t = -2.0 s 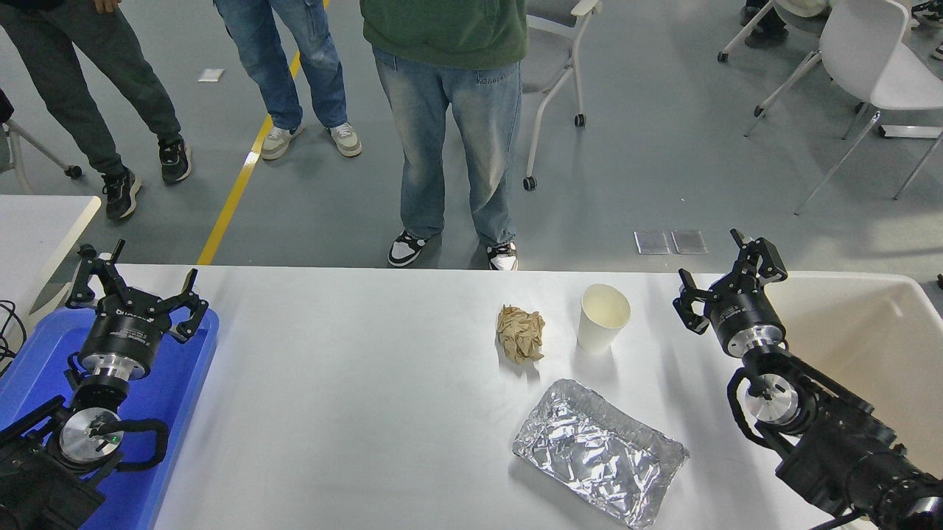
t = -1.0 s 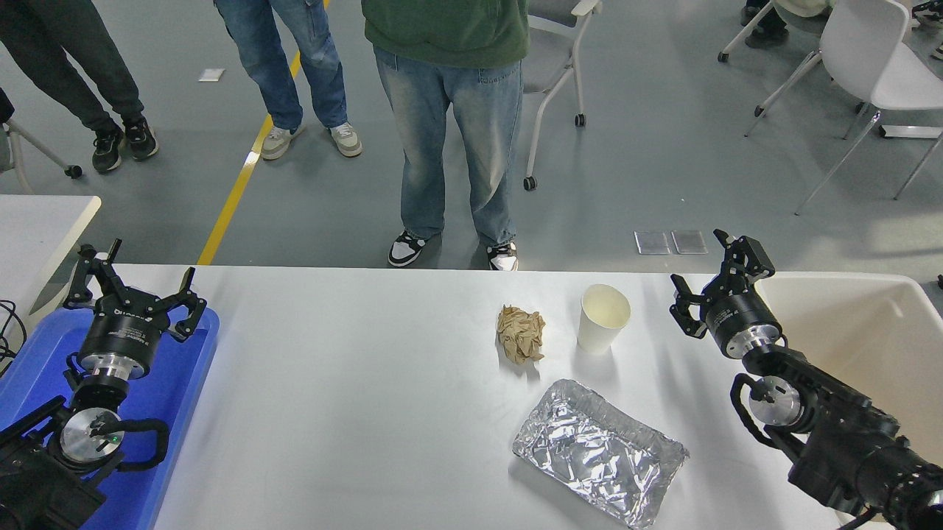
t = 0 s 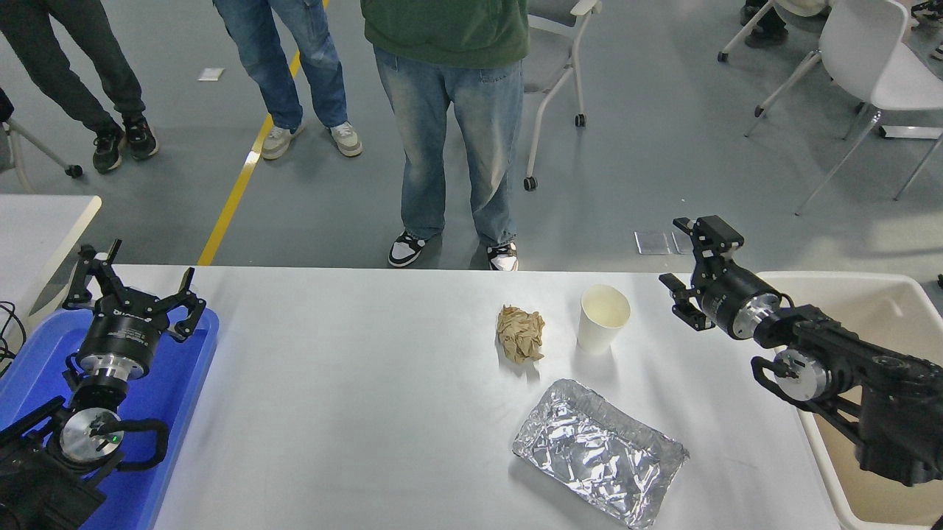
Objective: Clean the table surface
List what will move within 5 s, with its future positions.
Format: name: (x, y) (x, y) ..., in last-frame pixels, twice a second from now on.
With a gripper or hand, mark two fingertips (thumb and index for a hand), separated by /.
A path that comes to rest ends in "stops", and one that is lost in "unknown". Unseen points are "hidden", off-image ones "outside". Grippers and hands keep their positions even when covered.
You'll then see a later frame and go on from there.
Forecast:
white paper cup: (603, 318) (603, 318) (603, 318) (603, 318) (603, 318) (603, 318) (603, 318) (603, 316) (611, 294) (702, 257) (850, 267)
robot's right gripper: (678, 217)/(662, 267) (640, 230)/(661, 274) (614, 260)/(658, 283) (593, 294)/(646, 298) (588, 297)/(634, 300) (598, 302)/(635, 305) (609, 304)/(622, 305) (619, 306)/(619, 306) (620, 292)/(620, 292) (694, 235)/(694, 235) (888, 248)/(888, 248)

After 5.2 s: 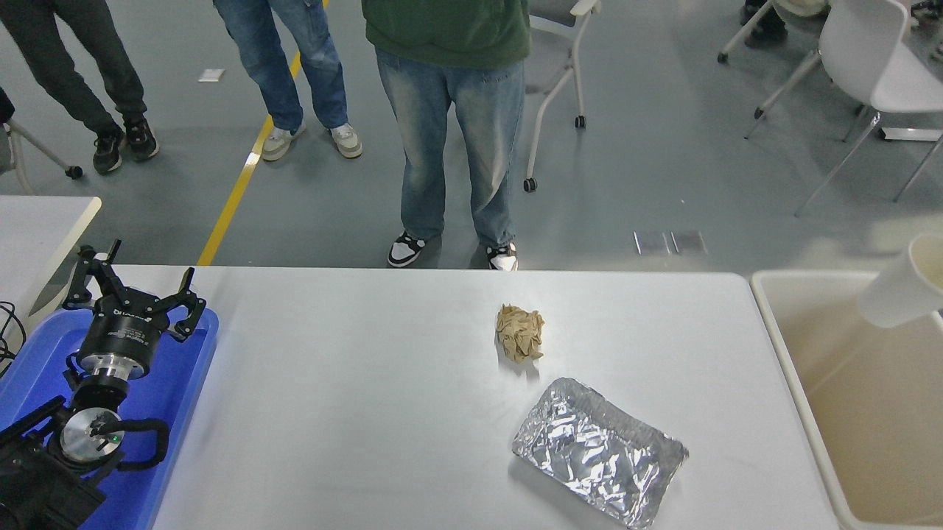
white paper cup: (906, 281) (929, 342) (906, 370) (901, 373) (858, 454) (833, 475) (832, 473) (832, 473) (832, 473) hidden hidden
robot's right gripper: outside outside (931, 371)/(931, 371) (922, 371)/(922, 371) (905, 365)/outside (908, 363)/outside (882, 331)/(929, 376) (850, 265)/(838, 319) (792, 243)/(752, 291) (781, 245)/(732, 285) (772, 243)/(723, 283)

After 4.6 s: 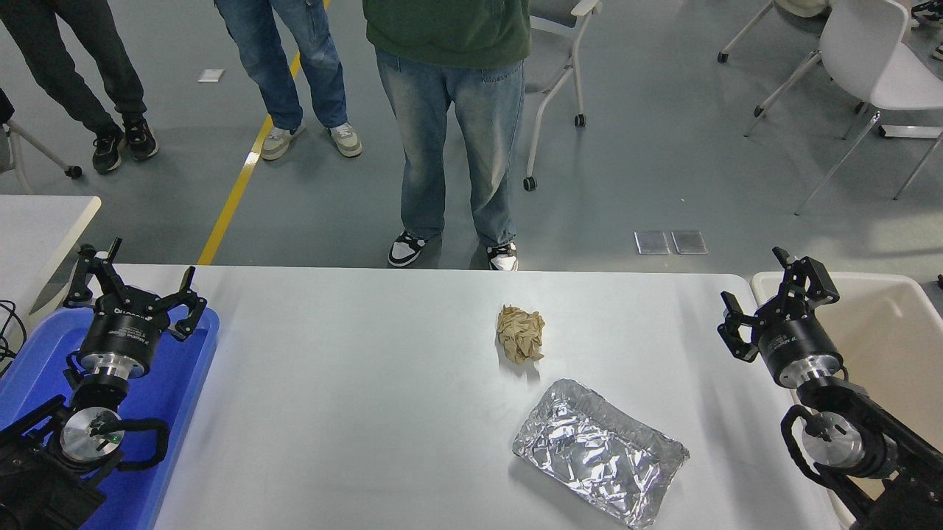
robot's right gripper: (781, 244)/(731, 284) (766, 244)/(718, 284) (719, 255)/(693, 307) (740, 291)/(745, 347) (755, 347)/(785, 402) (702, 393)/(740, 448) (660, 437)/(701, 485) (638, 461)/(679, 508) (638, 464)/(671, 499) (637, 462)/(661, 487) (644, 480)/(647, 482)

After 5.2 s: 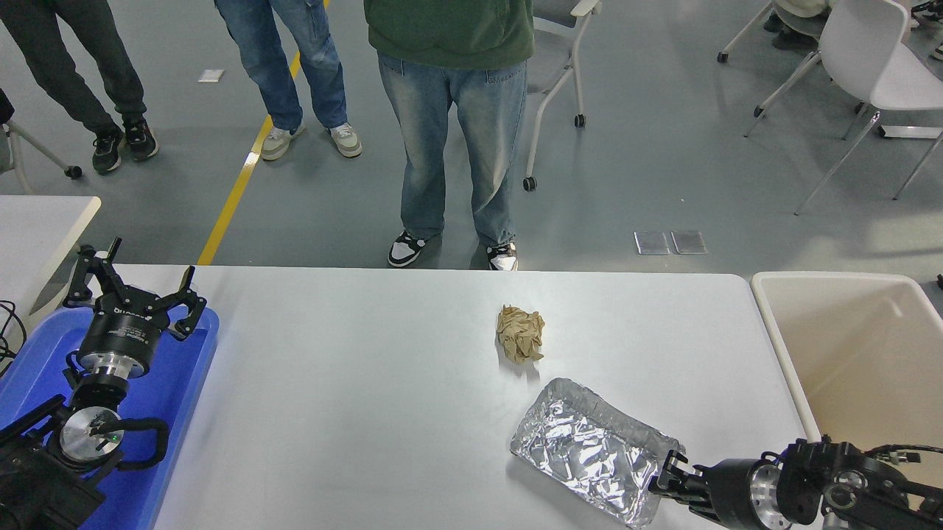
aluminum foil tray: (597, 452) (601, 448) (646, 419) (751, 354) (851, 304) (877, 328) (892, 359) (904, 369) (887, 392) (835, 464) hidden
robot's right gripper: (645, 481)/(645, 481) (650, 475)/(650, 475) (706, 443)/(706, 443) (822, 382)/(822, 382) (926, 342)/(926, 342) (932, 376)/(932, 376) outside outside (942, 421)/outside (934, 402)/outside (936, 403)/outside

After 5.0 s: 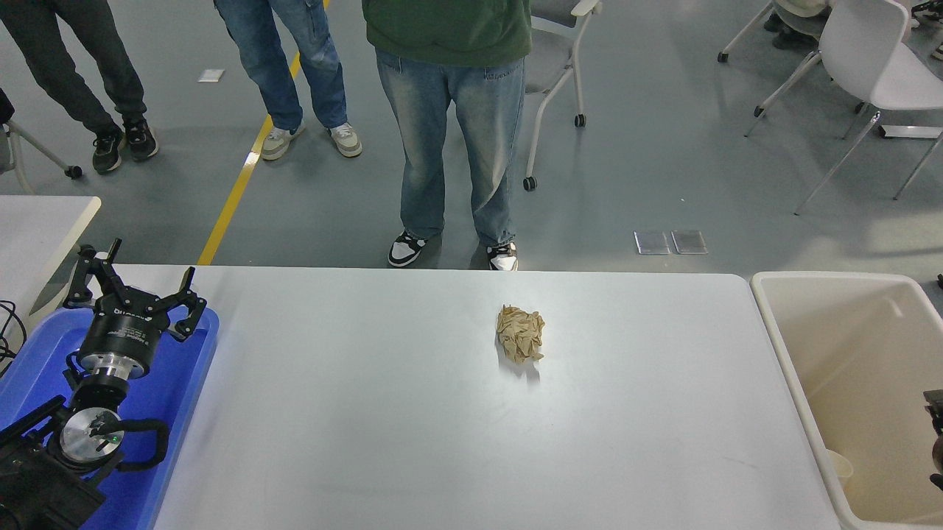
robot's right gripper: (936, 403)/outside (926, 381)/(936, 441) (897, 293)/(869, 347) (831, 223)/(783, 271) (787, 218)/(732, 257) (740, 225)/(691, 267) (632, 237)/(630, 293) (527, 246)/(564, 286) (496, 272)/(548, 285) (533, 278)/(585, 286) (497, 306)/(547, 321)

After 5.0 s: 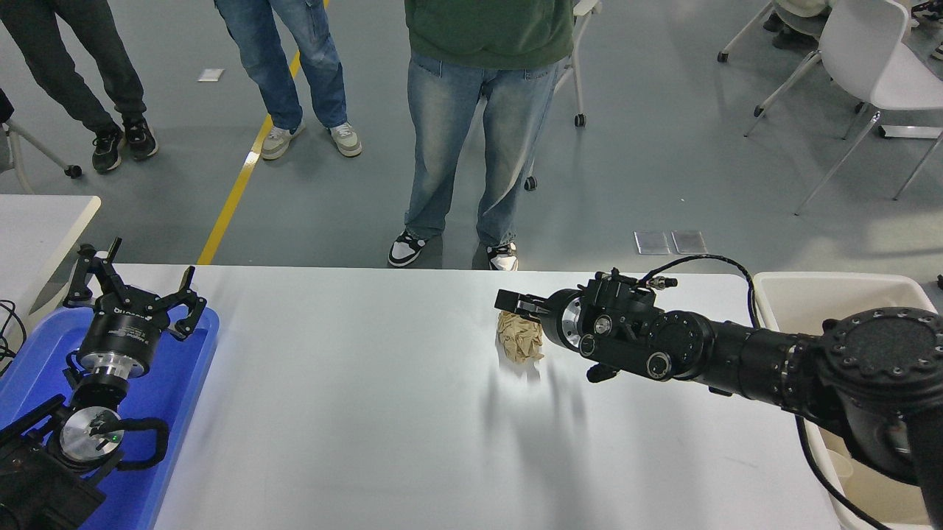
crumpled brown paper ball: (520, 334) (520, 334) (520, 334) (517, 333) (518, 334) (501, 330) (538, 309) (638, 267) (750, 241) (852, 253) (917, 286)
human hand: outside outside outside (511, 237)/(497, 260) (519, 287)/(506, 310) (527, 192)/(520, 206) outside outside outside outside outside
robot's right gripper: (497, 305)/(547, 320) (500, 332)/(545, 345) (500, 335)/(527, 341) (511, 340)/(512, 340) (513, 345)/(513, 345) (479, 347)/(479, 347) (530, 313)/(530, 313) (633, 273)/(633, 273) (781, 216)/(781, 216) (902, 231)/(902, 231) outside

